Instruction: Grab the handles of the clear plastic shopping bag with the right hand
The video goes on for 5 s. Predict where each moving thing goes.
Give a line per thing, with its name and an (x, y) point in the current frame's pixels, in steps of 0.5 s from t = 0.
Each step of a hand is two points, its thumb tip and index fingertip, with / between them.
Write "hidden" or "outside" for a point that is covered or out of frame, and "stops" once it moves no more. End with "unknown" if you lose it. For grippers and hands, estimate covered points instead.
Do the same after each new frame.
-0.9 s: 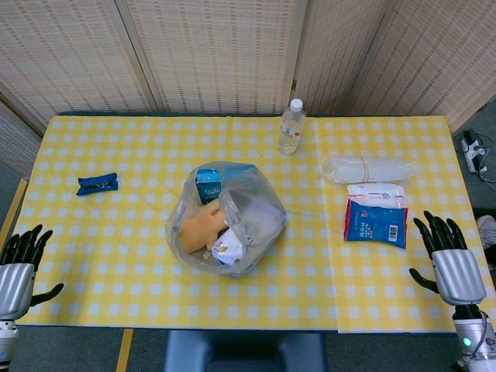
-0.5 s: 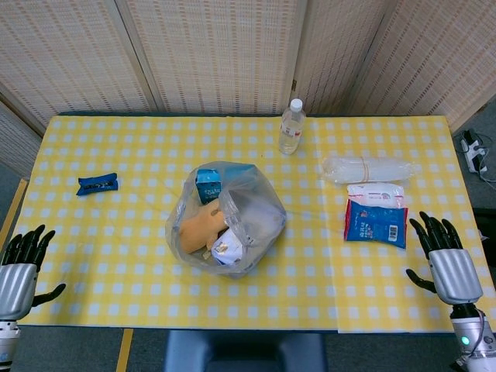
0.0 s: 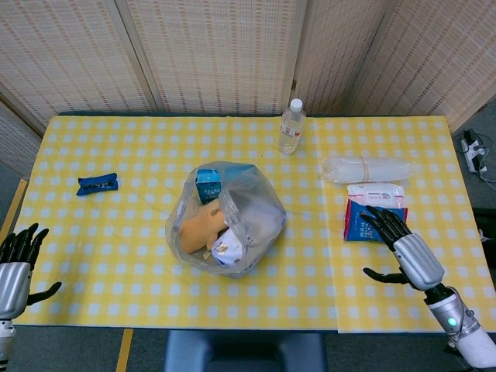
left hand: (60, 284)/(48, 229) (60, 281)/(46, 227) (55, 281)/(40, 227) (51, 280)/(33, 226) (49, 280)/(30, 226) (48, 282)/(28, 227) (46, 283)/(25, 228) (45, 283)/(23, 228) (41, 283)/(18, 229) stops
right hand: (364, 270)/(361, 215) (319, 277)/(301, 219) (291, 274)/(269, 217) (269, 276)/(248, 221) (252, 277)/(225, 222) (238, 276)/(209, 219) (224, 273)/(196, 219) (207, 267)/(183, 215) (191, 263)/(168, 214) (181, 255)/(156, 213) (183, 230)/(168, 215)

